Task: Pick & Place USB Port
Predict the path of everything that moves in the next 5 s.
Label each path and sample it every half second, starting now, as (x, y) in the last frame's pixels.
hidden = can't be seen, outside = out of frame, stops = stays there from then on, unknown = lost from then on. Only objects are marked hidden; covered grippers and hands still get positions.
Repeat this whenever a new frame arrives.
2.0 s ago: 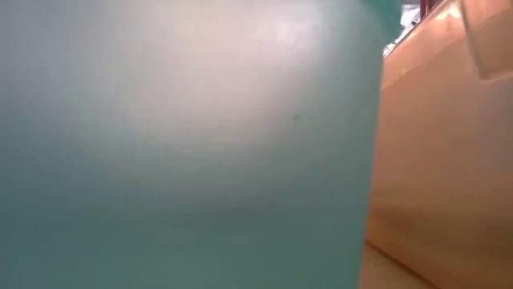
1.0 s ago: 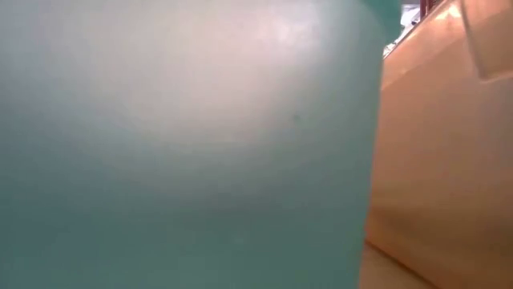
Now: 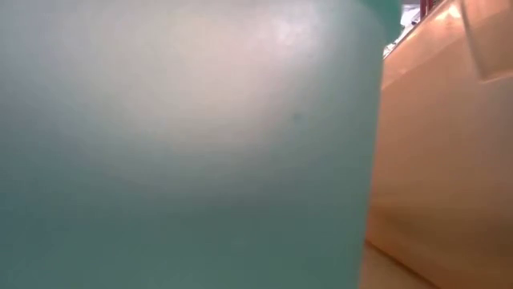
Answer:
teal plastic bin: (188, 141) (188, 141) (188, 141) (188, 141) (188, 141) (188, 141) (188, 141) (190, 141) (197, 139) (176, 144) (191, 154)

